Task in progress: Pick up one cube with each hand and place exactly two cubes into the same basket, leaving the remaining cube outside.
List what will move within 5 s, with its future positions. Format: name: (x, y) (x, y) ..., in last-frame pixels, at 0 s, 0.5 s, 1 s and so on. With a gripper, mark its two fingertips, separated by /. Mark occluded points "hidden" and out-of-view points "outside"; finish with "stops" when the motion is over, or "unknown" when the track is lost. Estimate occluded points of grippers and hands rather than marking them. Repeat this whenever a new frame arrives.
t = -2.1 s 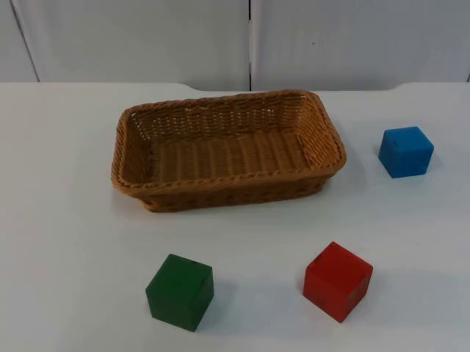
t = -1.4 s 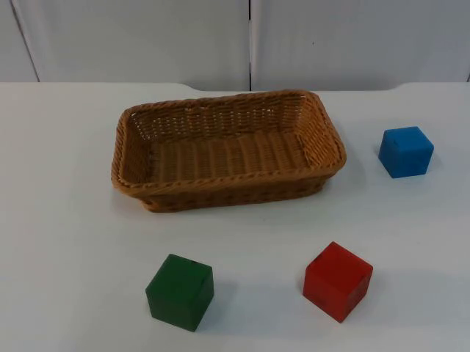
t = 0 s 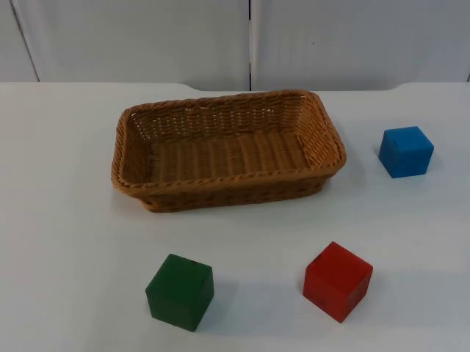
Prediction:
robot's left gripper: outside outside outside outside outside outside outside outside (213, 48)/(299, 70) (293, 95)/(382, 134) (302, 171)/(382, 215)
robot's right gripper: outside outside outside outside outside outside outside outside outside (461, 42)/outside (403, 75)/(456, 65)

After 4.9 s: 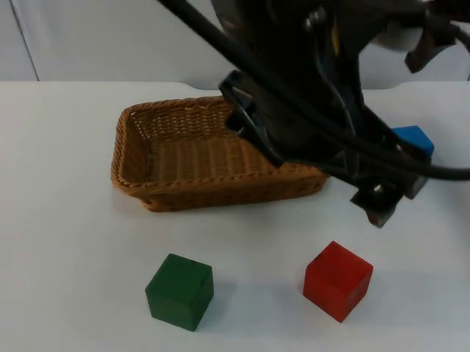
red cube: (338, 282) (338, 282) (338, 282) (338, 282) (338, 282) (336, 280) (328, 273) (333, 193) (316, 129) (280, 107) (236, 84)
blue cube: (406, 152) (406, 152) (406, 152) (406, 152) (406, 152) (407, 149) (413, 134) (436, 63) (450, 17) (451, 13) (448, 10)
robot's left gripper: (298, 166)/(379, 210) (304, 197)/(378, 239) (303, 221)/(375, 262) (300, 245)/(368, 287) (296, 266)/(361, 309) (296, 270)/(361, 312) (310, 279)/(345, 302) (327, 199)/(369, 220) (312, 120)/(356, 142) (298, 111)/(340, 134) (223, 87)/(261, 102)
robot's right gripper: (418, 66)/outside (385, 97)/(435, 87) (376, 117)/(424, 106) (370, 141)/(417, 130) (375, 143)/(424, 134) (375, 166)/(422, 157) (387, 163)/(413, 159) (412, 64)/(442, 59) (432, 15)/(464, 10) (433, 18)/(465, 12) (421, 20)/(452, 14)

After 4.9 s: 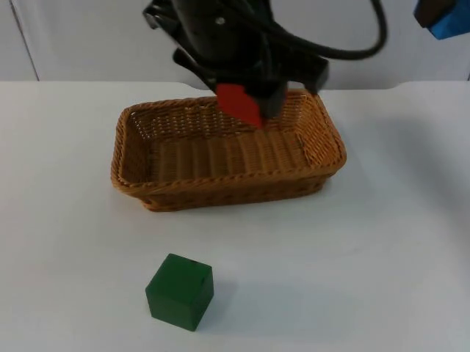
red cube: (250, 89) (178, 65) (159, 54) (168, 85) (178, 115) (184, 141) (186, 152) stops
blue cube: (452, 10) (429, 12) (355, 12) (327, 53) (299, 95) (281, 125) (278, 135) (275, 138) stops
robot's left gripper: (234, 90)/(272, 106) (159, 71)/(196, 79) (149, 66)/(184, 67) (163, 111)/(194, 115) (169, 125)/(199, 129) (171, 138)/(200, 143) (170, 154)/(199, 159) (170, 155)/(199, 160) (158, 140)/(211, 148) (143, 30)/(206, 35) outside
robot's right gripper: (425, 20)/(455, 13) (395, 24)/(424, 16) (320, 23)/(348, 12) (288, 65)/(315, 56) (265, 107)/(290, 100) (258, 130)/(283, 124) (258, 137)/(282, 131) (254, 138)/(286, 130) (253, 113)/(286, 106) outside outside

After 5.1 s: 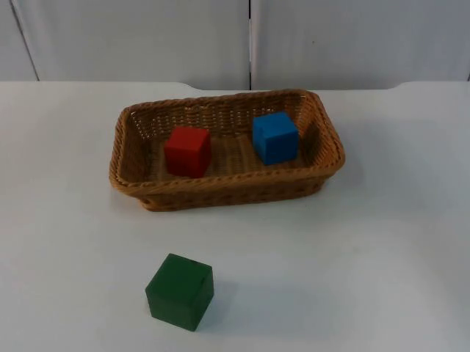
robot's right gripper: outside outside outside outside (468, 9)/outside outside outside outside outside outside outside

